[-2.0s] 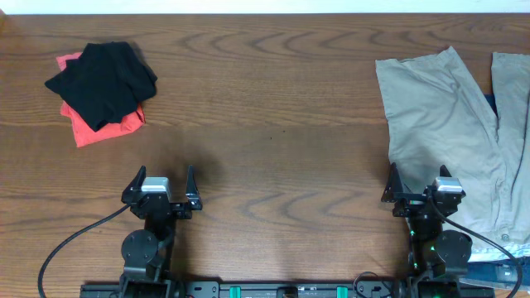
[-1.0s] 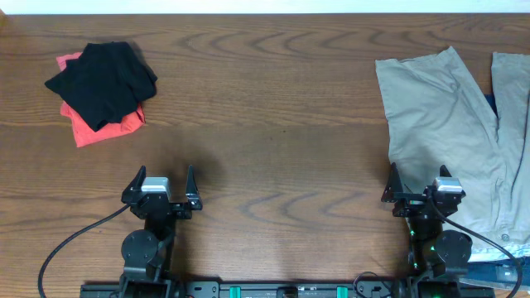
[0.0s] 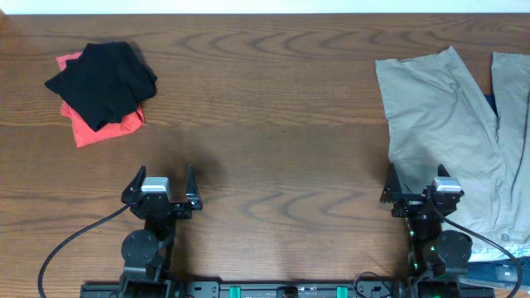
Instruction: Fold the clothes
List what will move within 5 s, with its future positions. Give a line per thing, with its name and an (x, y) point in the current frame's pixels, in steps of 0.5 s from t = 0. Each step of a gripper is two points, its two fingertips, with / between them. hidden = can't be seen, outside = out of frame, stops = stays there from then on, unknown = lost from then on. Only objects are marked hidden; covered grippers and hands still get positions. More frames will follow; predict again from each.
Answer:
khaki shorts: (465, 151) (465, 151) (465, 151) (465, 151) (465, 151) (465, 151) (465, 151) (465, 148) (464, 146) (442, 145) (387, 147)
navy blue shorts: (475, 184) (475, 184) (475, 184) (475, 184) (475, 184) (475, 184) (475, 184) (475, 184) (475, 184) (472, 184) (464, 184)
robot's left gripper: (146, 168)/(191, 168) (152, 184)/(193, 181) (147, 190)/(191, 184) (149, 192)/(193, 186) (149, 192)/(193, 186) (149, 192)/(193, 186) (149, 192)/(193, 185) (149, 191)/(193, 184) (149, 191)/(193, 184) (149, 190)/(192, 183) (149, 184)/(192, 178)
robot's right gripper: (392, 165)/(437, 166) (388, 173)/(431, 176) (394, 172)/(432, 180) (401, 199)/(441, 219) (403, 211)/(429, 223) (412, 218)/(417, 221) (412, 218)/(417, 221) (412, 216)/(416, 218) (416, 217)/(416, 217) (378, 157)/(378, 157) (281, 137)/(281, 137)

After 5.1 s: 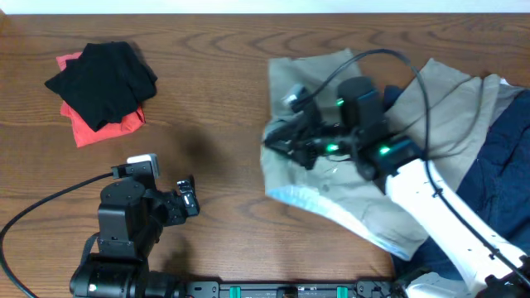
khaki shorts: (376, 147) (374, 147) (373, 146) (355, 148) (316, 152) (245, 147) stops
navy blue shorts: (462, 184) (462, 184) (462, 184) (460, 184) (457, 184) (454, 184) (454, 184) (454, 184) (455, 183) (474, 178) (479, 180)
robot's left gripper: (149, 184)/(192, 178) (151, 181)/(192, 170) (197, 193)/(230, 179) (247, 190)/(273, 183) (212, 203)/(213, 202) (122, 167)/(154, 138) (180, 177)/(210, 164) (209, 216)/(233, 212) (202, 227)/(226, 222) (202, 227)/(226, 221) (199, 228)/(228, 215)
robot's right gripper: (265, 143)/(267, 139) (296, 149)/(334, 142) (357, 150)/(398, 158) (363, 152)/(404, 162) (371, 153)/(413, 164) (374, 146)/(416, 158) (395, 156)/(396, 157) (401, 172)/(402, 173) (414, 156)/(422, 160) (480, 157)/(490, 174) (426, 136)/(447, 156)

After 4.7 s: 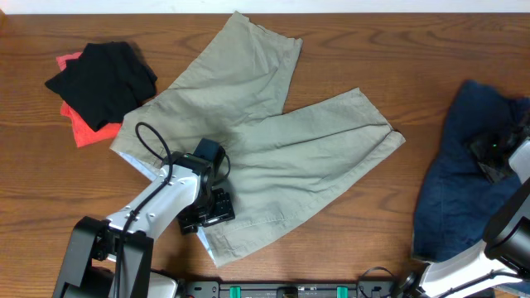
khaki shorts: (243, 147) (243, 147) (242, 147) (258, 148) (279, 149) (289, 143) (279, 129) (269, 123) stops
robot's left gripper: (199, 231)/(227, 222) (198, 226)/(227, 211) (196, 228)/(229, 210) (196, 226)/(226, 211) (202, 215)/(231, 200) (207, 177)/(215, 171) (190, 121)/(191, 120) (172, 206)/(207, 186) (203, 223)/(227, 194) (214, 239)/(236, 207) (216, 239)/(231, 213)
robot's right gripper: (469, 145)/(483, 166) (399, 137)/(423, 152) (370, 129)/(388, 137) (399, 158)/(399, 158) (435, 159)/(435, 159) (431, 161)/(431, 161) (413, 162)/(413, 162) (408, 145)/(408, 145) stops

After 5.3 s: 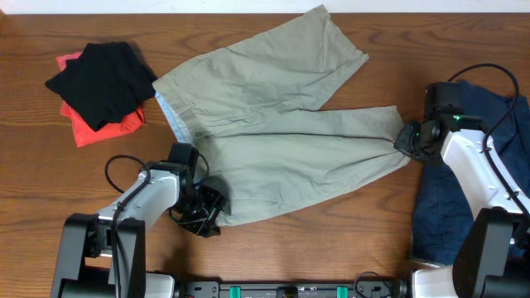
khaki shorts: (270, 124) (270, 124) (273, 126) (282, 134) (287, 140) (282, 137) (276, 133) stops
robot's left gripper: (218, 232)/(228, 215) (212, 222)/(213, 221) (199, 214)/(200, 213) (204, 214)/(205, 214) (193, 180)/(194, 179) (191, 160)/(191, 160) (173, 160)/(179, 149) (153, 178)/(160, 166) (168, 182)/(177, 172) (168, 182)/(178, 172) (163, 188)/(183, 167)
robot's right gripper: (410, 148)/(410, 148) (407, 153)/(407, 153) (423, 143)/(423, 143) (463, 128)/(463, 128) (414, 82)/(414, 82) (382, 64)/(382, 64) (350, 49)/(366, 49) (362, 67)/(396, 73) (361, 70)/(361, 70) (331, 62)/(334, 62) (297, 61)/(308, 61)

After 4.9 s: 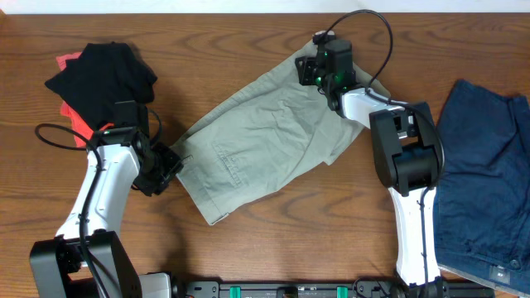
robot's right gripper: (297, 60)/(306, 60) (322, 36)/(357, 34) (330, 40)/(355, 38) (317, 52)/(338, 51) (332, 50)/(332, 50) (324, 21)/(338, 19) (316, 54)/(339, 51) (331, 50)/(331, 50) (331, 16)/(331, 16) (320, 24)/(338, 21) (326, 48)/(346, 45)

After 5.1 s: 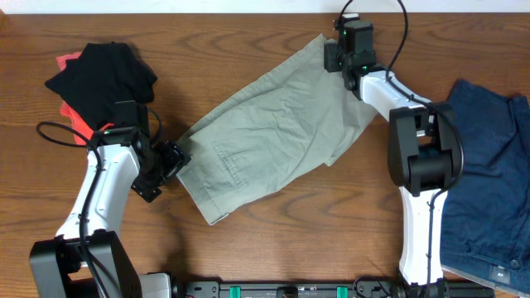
khaki shorts: (277, 130) (277, 130) (276, 128) (276, 119) (276, 114) (278, 113) (278, 113) (277, 117) (269, 133) (259, 152) (253, 169)
robot's left gripper: (161, 189)/(185, 164) (161, 189)/(185, 164) (161, 189)/(185, 164) (161, 189)/(185, 164) (161, 189)/(185, 164) (161, 192)/(188, 164) (181, 198)/(208, 172) (215, 181)/(222, 175) (208, 200)/(209, 200) (203, 169)/(204, 168) (207, 145)/(207, 144)
robot's right gripper: (328, 45)/(348, 43) (333, 49)/(338, 48) (330, 38)/(330, 38) outside outside (304, 32)/(340, 25) (327, 66)/(366, 59) (341, 87)/(379, 84) (334, 99)/(334, 99) (259, 162)/(260, 162) (228, 203)/(231, 200)

